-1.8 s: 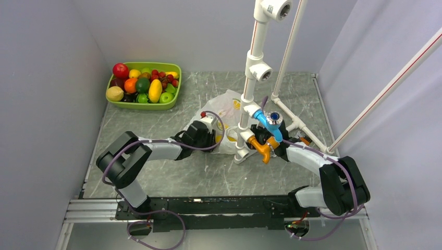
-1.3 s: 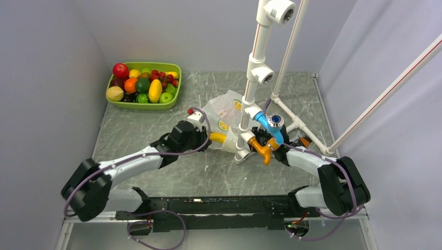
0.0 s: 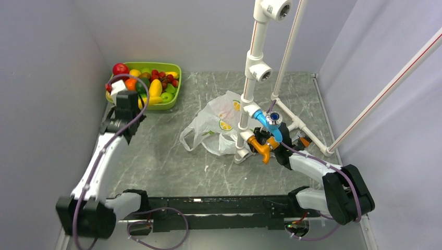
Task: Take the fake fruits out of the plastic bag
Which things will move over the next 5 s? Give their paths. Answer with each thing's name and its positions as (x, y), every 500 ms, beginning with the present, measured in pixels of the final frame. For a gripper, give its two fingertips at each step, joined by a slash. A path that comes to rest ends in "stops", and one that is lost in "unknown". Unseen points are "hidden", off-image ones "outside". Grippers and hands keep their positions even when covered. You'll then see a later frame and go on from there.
yellow banana: (148, 102) (155, 85) (163, 69) stops
red apple: hidden hidden hidden hidden hidden hidden (225, 115) (218, 112) (209, 111) stops
white plastic bag with fruit print: (220, 125) (219, 126) (219, 126) (219, 126) (218, 125) (220, 121) (221, 116) (219, 116) stops
robot's left gripper: (133, 115)/(136, 114) (139, 67)/(141, 67) (151, 67)/(153, 68) (146, 73)/(153, 74) (136, 69)/(152, 68) (175, 108)/(186, 106) (198, 123)/(208, 127) (197, 125)/(208, 127) (188, 130)/(199, 132) (195, 138)/(199, 138) (204, 122)/(210, 123)
robot's right gripper: (243, 144)/(244, 144) (243, 144)/(243, 144) (242, 146)/(242, 146) (240, 147)/(240, 147) (241, 142)/(242, 142) (241, 128)/(242, 127) (236, 113)/(236, 113) (222, 103)/(222, 103) (220, 106)/(220, 106) stops

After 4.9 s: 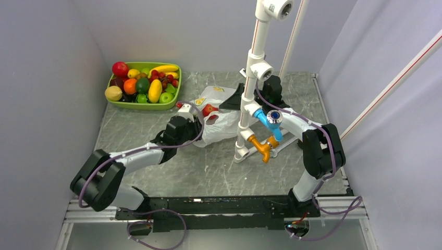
red apple: (210, 112) hidden hidden hidden hidden hidden hidden hidden (205, 119) (206, 121) hidden
white plastic bag with fruit print: (217, 117) (217, 113) (217, 111) (214, 116) (212, 122) (209, 127) (209, 129) (209, 127) (208, 128) stops
robot's left gripper: (203, 128)/(206, 129) (204, 112)/(217, 112) (209, 102)/(222, 101) (179, 125)/(189, 122) (177, 136)/(188, 133) (190, 134)/(199, 132) (195, 133)/(203, 131) (195, 130)/(204, 128) (194, 124)/(207, 121) (195, 123)/(208, 120) (191, 122)/(207, 118)
robot's right gripper: (220, 106)/(220, 106) (220, 107)/(220, 107) (223, 111)/(223, 111) (220, 115)/(220, 115) (222, 135)/(222, 135) (223, 137)/(223, 136) (222, 128)/(226, 127) (224, 105)/(229, 108) (204, 98)/(207, 101) (202, 104)/(206, 108) (202, 113)/(205, 116)

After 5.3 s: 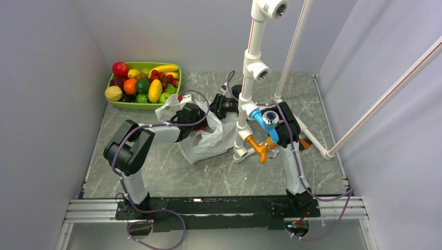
red apple: (202, 126) (200, 132) (187, 137) (172, 117) (134, 75) hidden hidden hidden hidden (140, 64) (139, 64)
white plastic bag with fruit print: (204, 130) (209, 135) (213, 130) (211, 128) (206, 127) stops
robot's left gripper: (193, 123)/(206, 120) (194, 130)/(207, 129) (187, 137)/(199, 138) (167, 117)/(183, 118) (126, 86)/(143, 81) (128, 74)/(141, 69) (138, 68)/(148, 63) (144, 70)/(155, 66) (138, 67)/(152, 63) (127, 69)/(144, 64) (126, 91)/(145, 88)
robot's right gripper: (202, 114)/(204, 117) (211, 111)/(217, 115) (230, 103)/(240, 106) (237, 118)/(248, 121) (243, 115)/(256, 117) (244, 115)/(257, 118) (243, 117)/(255, 120) (243, 117)/(255, 120) (243, 116)/(256, 118) (251, 112)/(266, 117) (263, 116)/(281, 122)

